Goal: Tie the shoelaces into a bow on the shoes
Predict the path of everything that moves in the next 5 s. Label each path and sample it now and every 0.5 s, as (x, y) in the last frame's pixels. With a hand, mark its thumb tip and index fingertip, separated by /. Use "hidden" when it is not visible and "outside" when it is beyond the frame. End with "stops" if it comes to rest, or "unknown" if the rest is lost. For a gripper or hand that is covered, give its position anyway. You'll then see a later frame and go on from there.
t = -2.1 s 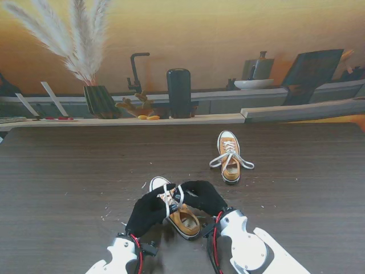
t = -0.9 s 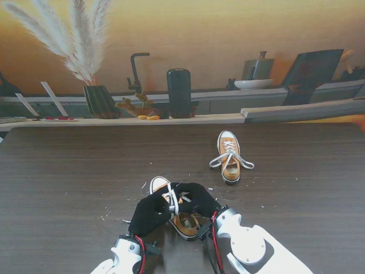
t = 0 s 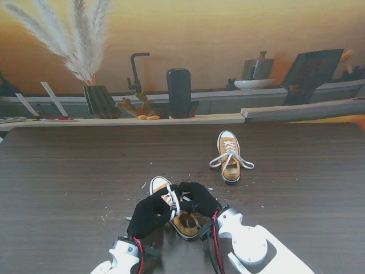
left black-gloved robot hand: (174, 207)/(176, 186) (173, 208)/(174, 189) (173, 206)/(170, 193) (173, 206)/(169, 195) (172, 205)/(169, 192) (173, 205)/(176, 188) (174, 207)/(175, 192) (172, 207)/(171, 195) stops
right black-gloved robot hand: (174, 205)/(175, 190) (176, 205)/(175, 192) (175, 210)/(176, 195) (178, 209)/(177, 197) (177, 210)/(177, 196) (175, 213)/(177, 197) (175, 216)/(176, 197) (175, 213)/(176, 199) (176, 210)/(176, 200) (175, 210)/(175, 201) (176, 212)/(174, 202)

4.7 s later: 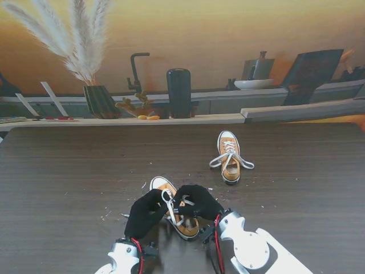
robot's right hand: (176, 207) (174, 210) (176, 210) (174, 214) (171, 212) (173, 208) stops

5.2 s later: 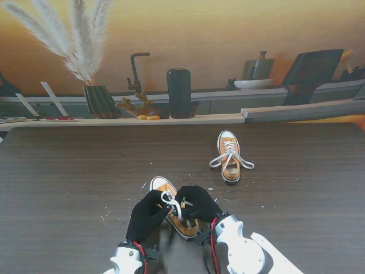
left black-gloved robot hand: (170, 207)/(166, 197) (174, 206)/(173, 192) (172, 206)/(170, 196) (170, 206)/(167, 198) (171, 206)/(168, 198) (173, 206)/(171, 197) (173, 207)/(172, 197) (171, 208)/(172, 199) (170, 209)/(172, 200) (168, 209)/(168, 200) (163, 213)/(162, 204)

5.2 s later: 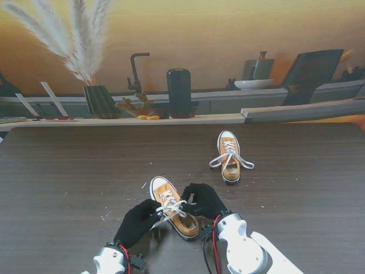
left black-gloved robot hand: (161, 214)/(160, 206) (155, 217)/(155, 209) (152, 219)/(152, 211) (146, 222)/(146, 214) (142, 223)/(142, 216) (138, 223)/(139, 216) (135, 223)/(135, 216) (133, 223)/(134, 215) (134, 221)/(134, 209) (141, 222)/(134, 199) (159, 225)/(151, 195)
right black-gloved robot hand: (181, 207)/(182, 200) (188, 204)/(190, 198) (196, 201)/(198, 195) (202, 203)/(204, 196) (207, 204)/(210, 197) (213, 204)/(215, 198) (217, 205)/(220, 199) (220, 204)/(223, 198) (219, 203)/(223, 195) (214, 204)/(220, 190) (215, 210)/(221, 195)

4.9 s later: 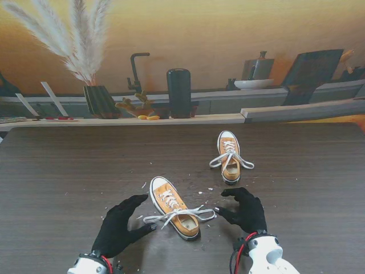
orange canvas sneaker: (175, 208) (175, 208) (175, 208) (175, 208) (175, 208) (175, 208) (171, 208) (170, 207) (177, 188) (184, 167) (186, 153)
white shoelace: (177, 212) (177, 212) (177, 212) (177, 212) (177, 212) (177, 212) (172, 211) (170, 205) (178, 186) (184, 166) (187, 152)
left black-gloved robot hand: (156, 226)/(148, 196) (170, 221)/(165, 190) (177, 218)/(177, 189) (182, 219)/(184, 191) (185, 217)/(187, 190) (185, 218)/(188, 193) (178, 218)/(184, 200) (176, 214)/(181, 197) (183, 197)/(188, 179) (189, 176)/(195, 159) (192, 161)/(198, 146)
right black-gloved robot hand: (216, 210)/(221, 194) (213, 213)/(218, 199) (212, 213)/(217, 200) (212, 213)/(216, 200) (213, 214)/(216, 201) (214, 215)/(216, 202) (212, 215)/(214, 203) (211, 215)/(213, 203) stops

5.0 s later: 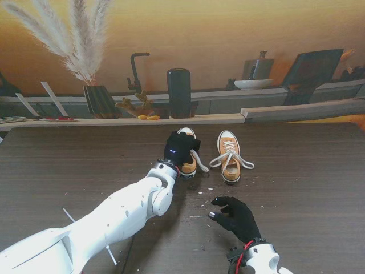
orange canvas sneaker: (186, 153) (191, 156) (192, 163) stops
white shoelace: (187, 152) (191, 155) (192, 164) stops
left black-gloved robot hand: (192, 161)/(198, 146) (196, 163)/(202, 149) (197, 168)/(201, 155) (189, 175)/(190, 157) (174, 186)/(172, 162) (159, 215)/(156, 187) (161, 226)/(158, 198) stops
right black-gloved robot hand: (209, 214)/(211, 203) (209, 214)/(211, 203) (210, 215)/(212, 203) (209, 215)/(211, 202) (207, 215)/(211, 201) (208, 218)/(212, 201) (210, 224)/(212, 204) stops

